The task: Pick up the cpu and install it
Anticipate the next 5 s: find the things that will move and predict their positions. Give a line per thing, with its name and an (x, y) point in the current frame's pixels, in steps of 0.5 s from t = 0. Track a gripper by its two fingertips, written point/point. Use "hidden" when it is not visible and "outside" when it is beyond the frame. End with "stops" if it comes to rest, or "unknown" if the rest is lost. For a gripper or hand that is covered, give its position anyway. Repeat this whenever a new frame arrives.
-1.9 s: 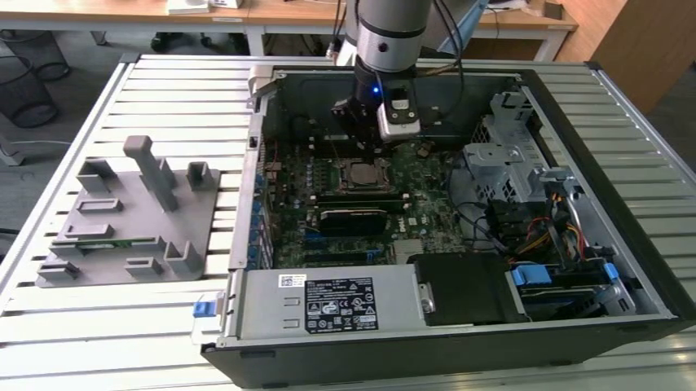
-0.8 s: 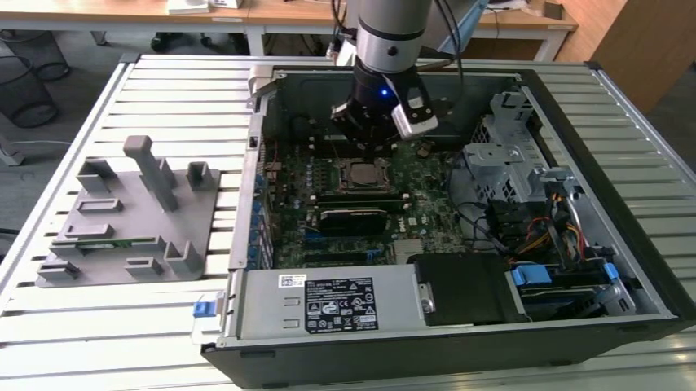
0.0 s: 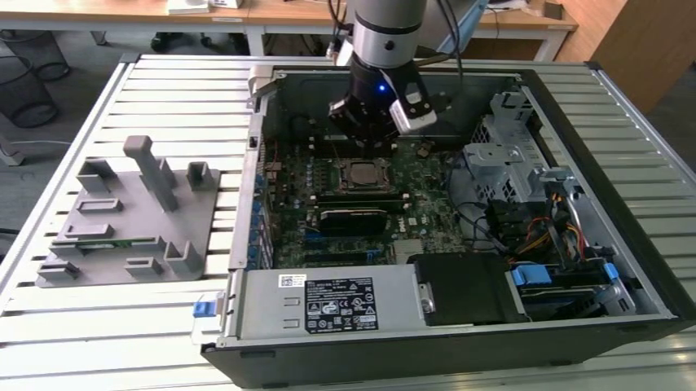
gripper: (366, 161)/(365, 161) (365, 160)/(364, 160) (354, 160)/(354, 160) (353, 158)/(352, 158) (352, 157)/(351, 157) (347, 157)/(346, 157) (336, 158)/(335, 158) (329, 158)/(328, 158) (328, 157)/(327, 157) (324, 154)/(323, 154) (323, 153)/(322, 153)

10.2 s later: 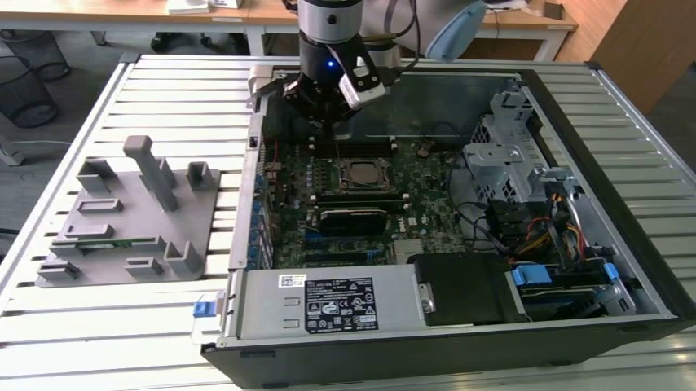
metal CPU socket lever: (336, 149) (338, 148) (340, 148) (349, 149) (359, 151) stops
gripper: (326, 143)/(325, 143) (329, 143)/(328, 143) (332, 143)/(332, 143) (336, 143)/(335, 143) (336, 143)/(335, 143) (336, 143)/(336, 143) (337, 144)/(337, 144) (340, 144)/(339, 144) stops

